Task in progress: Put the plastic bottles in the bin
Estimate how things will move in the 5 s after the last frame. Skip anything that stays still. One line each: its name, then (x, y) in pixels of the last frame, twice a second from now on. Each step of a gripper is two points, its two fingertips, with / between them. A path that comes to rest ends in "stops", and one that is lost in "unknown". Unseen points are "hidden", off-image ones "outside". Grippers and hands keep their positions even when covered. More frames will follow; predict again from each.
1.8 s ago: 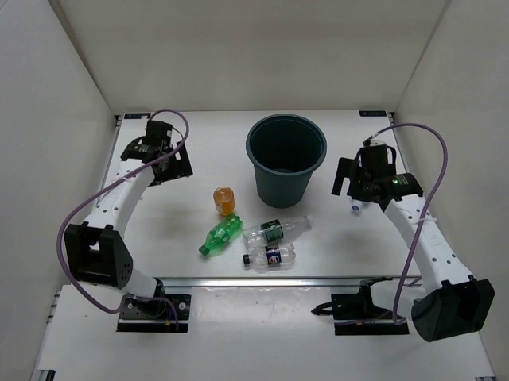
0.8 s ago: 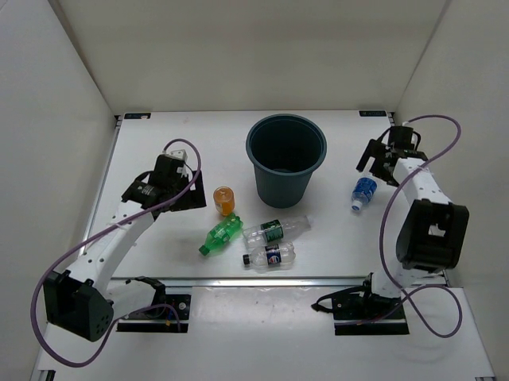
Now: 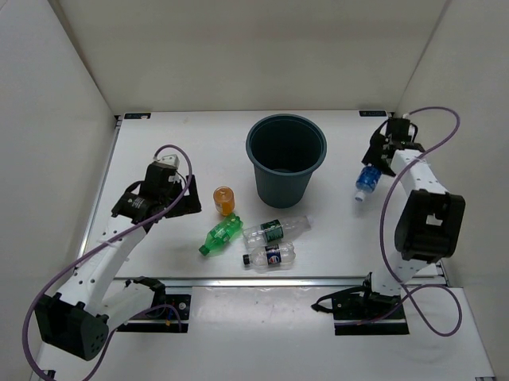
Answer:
clear bottle with blue label: (369, 178) (313, 95) (283, 142) (275, 154) (277, 158) (275, 158) stops
small orange bottle: (224, 201) (224, 201) (224, 201) (224, 201) (224, 199) (234, 128) (276, 148) (299, 167) stops
clear bottle with green label: (276, 230) (276, 230) (276, 230) (276, 230) (276, 230) (276, 230) (276, 230) (276, 230) (276, 230) (276, 231) (280, 241)
clear bottle with black cap: (270, 256) (270, 256) (270, 256) (270, 256) (270, 256) (270, 256) (270, 256) (270, 256) (270, 256) (270, 256) (289, 274)
robot's left gripper: (173, 210)/(200, 205) (188, 202)/(215, 201) (204, 191)/(230, 192) (214, 193)/(240, 195) (214, 195)/(235, 197) (217, 124)/(241, 126) (260, 126)/(289, 133) (201, 132)/(231, 132) (171, 222)/(198, 218) (166, 224)/(194, 219) (172, 221)/(199, 216)
robot's right gripper: (367, 161)/(379, 167) (303, 86)/(320, 84) (269, 122)/(293, 113) (300, 110)/(333, 104) (356, 151)/(386, 158) (337, 204)/(365, 210) (336, 196)/(363, 201) (305, 208)/(330, 213) (288, 215)/(308, 228) (288, 217)/(307, 232) (294, 217)/(300, 222)

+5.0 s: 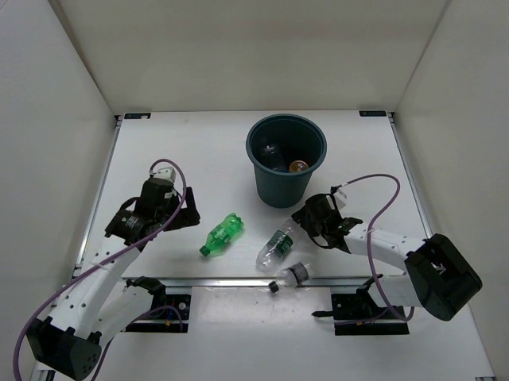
clear bottle with green label: (281, 242) (299, 220) (335, 173) (336, 135) (290, 140) (286, 146) (286, 146) (292, 147) stops
green plastic bottle: (223, 233) (223, 233) (223, 233) (223, 233) (223, 233) (223, 235) (218, 153) (256, 154) (278, 161) (280, 165) (280, 165)
clear bottle with black cap: (292, 276) (315, 276) (325, 275) stops
robot's left gripper: (171, 221)/(199, 216) (173, 216)/(200, 211) (181, 209)/(208, 206) (196, 213)/(222, 215) (207, 228)/(231, 234) (214, 234)/(232, 240) (210, 151)/(232, 154) (258, 120)/(281, 125) (252, 121)/(280, 127) (177, 195)/(205, 192) (177, 220)/(204, 216)
robot's right gripper: (295, 217)/(300, 221) (309, 196)/(315, 201) (380, 157)/(388, 164) (348, 68)/(359, 71) (293, 92)/(322, 94) (361, 124)/(387, 137) (344, 184)/(367, 197) (329, 194)/(352, 203) (303, 218)/(326, 214) (294, 262)/(310, 245) (294, 277)/(306, 254)

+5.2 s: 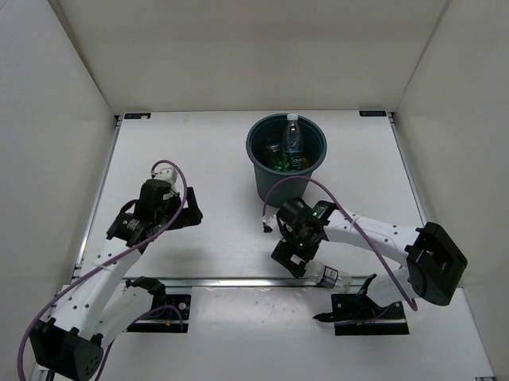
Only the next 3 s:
clear bottle with black cap: (325, 275) (325, 275) (321, 270) (270, 208) (267, 143) (274, 134) (270, 141)
robot's left gripper: (175, 219)/(202, 214) (169, 221)/(196, 216) (162, 221)/(190, 215) (165, 220)/(192, 213) (172, 231)/(198, 223) (173, 219)/(199, 213) (174, 200)/(201, 193)
robot's right gripper: (295, 276)/(306, 254) (298, 274)/(304, 263) (301, 273)/(304, 267) (243, 205)/(246, 197) (271, 94)/(278, 89) (259, 114)/(281, 104) (356, 147)/(385, 155)

